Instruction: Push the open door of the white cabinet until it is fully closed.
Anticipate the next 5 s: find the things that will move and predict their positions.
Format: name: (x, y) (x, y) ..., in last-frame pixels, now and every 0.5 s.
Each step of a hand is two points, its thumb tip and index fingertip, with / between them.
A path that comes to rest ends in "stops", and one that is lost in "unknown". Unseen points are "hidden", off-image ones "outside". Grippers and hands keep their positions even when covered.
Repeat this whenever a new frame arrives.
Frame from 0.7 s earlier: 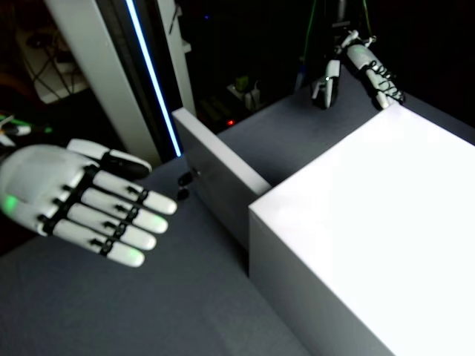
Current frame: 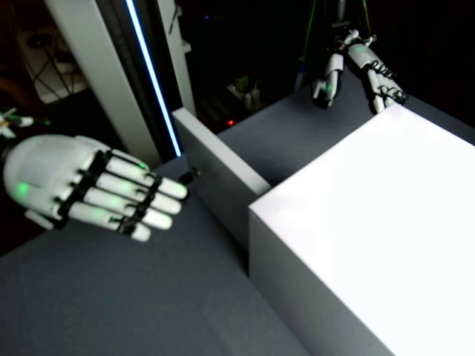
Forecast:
white cabinet door: (221, 180) (221, 180) (232, 176) (251, 169) (271, 166) (292, 163) hidden hidden hidden hidden hidden
left robot hand: (148, 170)/(186, 194) (158, 157)/(197, 176) (175, 148)/(213, 161) (195, 142)/(234, 149) (219, 140)/(258, 142) (243, 138)/(281, 134) (263, 141)/(303, 137) (272, 141)/(314, 139) (252, 135)/(294, 130) (201, 137)/(242, 141) (165, 146)/(204, 165)
right robot hand: (329, 105)/(381, 112) (330, 104)/(384, 109) (332, 103)/(386, 107) (334, 101)/(388, 106) (335, 98)/(389, 105) (336, 96)/(391, 104) (336, 97)/(390, 104) (335, 98)/(390, 105) (337, 98)/(390, 105) (339, 98)/(394, 103) (338, 96)/(399, 99)

